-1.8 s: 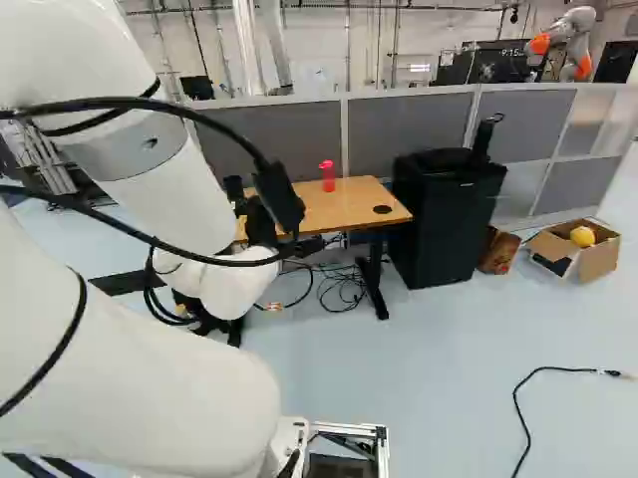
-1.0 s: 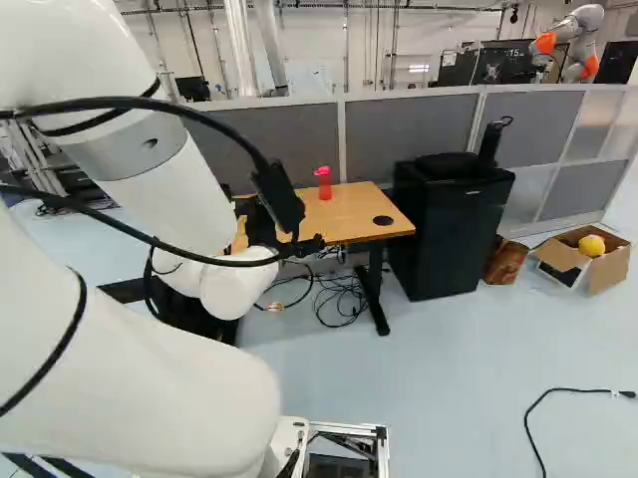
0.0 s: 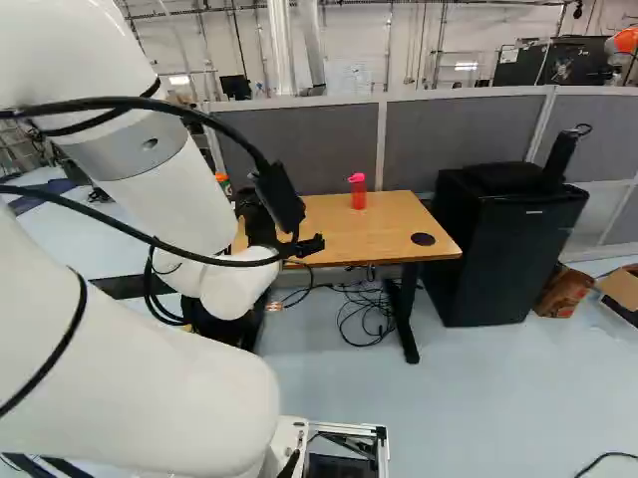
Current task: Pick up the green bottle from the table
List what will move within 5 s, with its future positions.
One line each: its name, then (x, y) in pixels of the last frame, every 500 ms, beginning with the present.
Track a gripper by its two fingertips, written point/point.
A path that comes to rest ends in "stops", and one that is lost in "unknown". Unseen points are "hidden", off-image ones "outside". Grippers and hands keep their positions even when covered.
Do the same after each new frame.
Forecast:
green bottle with orange cap: (224, 189) (244, 191) hidden (295, 195) (295, 198) stops
robot gripper: (265, 237)/(322, 240) (265, 237)/(322, 240) (265, 237)/(322, 240) (265, 237)/(322, 240) (265, 237)/(322, 240) (265, 237)/(322, 240) (265, 231)/(321, 234) (264, 216)/(319, 219) (263, 199)/(316, 202) (264, 185)/(314, 188) (267, 185)/(312, 188)

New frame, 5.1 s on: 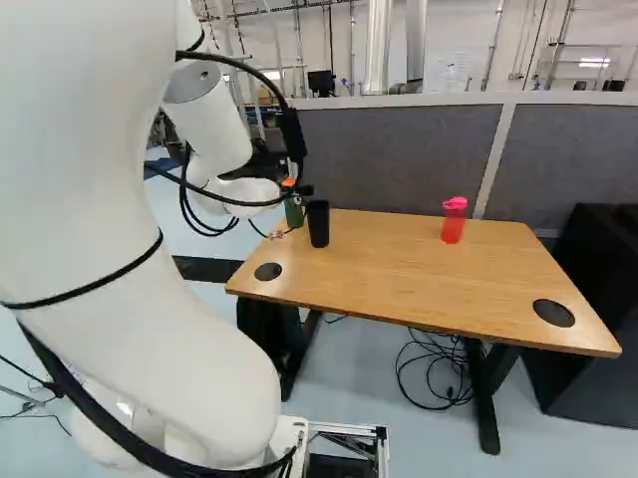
green bottle with orange cap: (294, 203) (294, 203) (294, 203) (294, 203) (294, 203) (297, 200) (297, 192) (296, 184) (295, 180) stops
robot gripper: (267, 186)/(312, 189) (271, 183)/(314, 186) (275, 180)/(315, 183) (279, 185)/(317, 188) (282, 186)/(313, 189) (286, 183)/(311, 186) (286, 176)/(309, 179) (285, 168)/(308, 171) (283, 164)/(307, 167) stops

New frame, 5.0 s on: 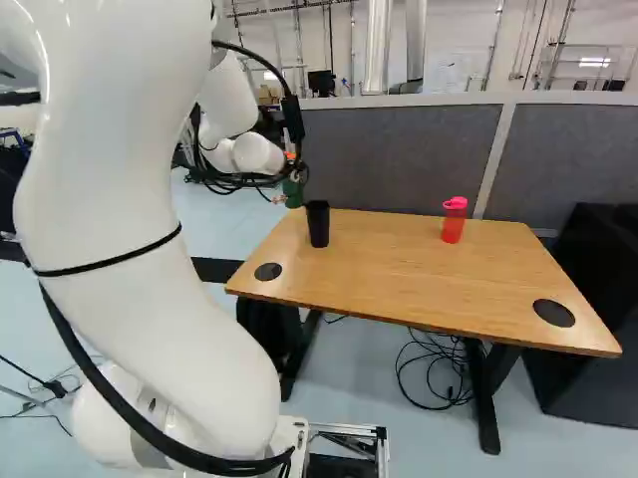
green bottle with orange cap: (292, 180) (290, 182) (287, 184) (284, 186) stops
robot gripper: (280, 163)/(305, 166) (277, 165)/(303, 168) (274, 167)/(300, 170) (271, 169)/(298, 172) stops

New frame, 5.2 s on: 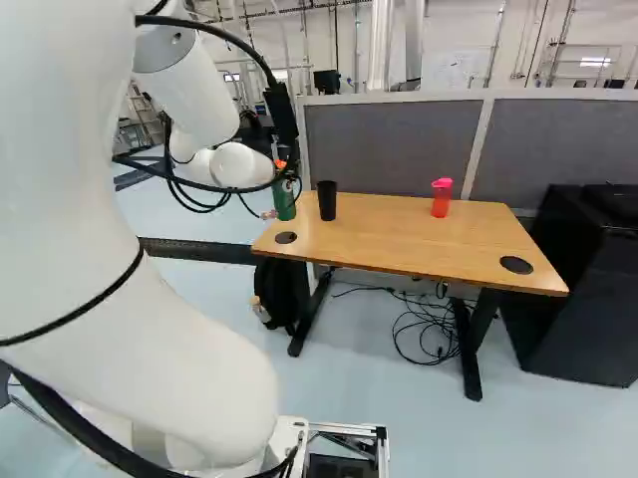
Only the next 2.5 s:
green bottle with orange cap: (283, 190) (285, 197) (289, 213) (292, 230) (294, 244) (296, 250)
robot gripper: (269, 172)/(297, 175) (271, 180)/(300, 183) (274, 198)/(304, 201) (278, 216)/(308, 219) (279, 231)/(310, 234) (280, 237)/(311, 240)

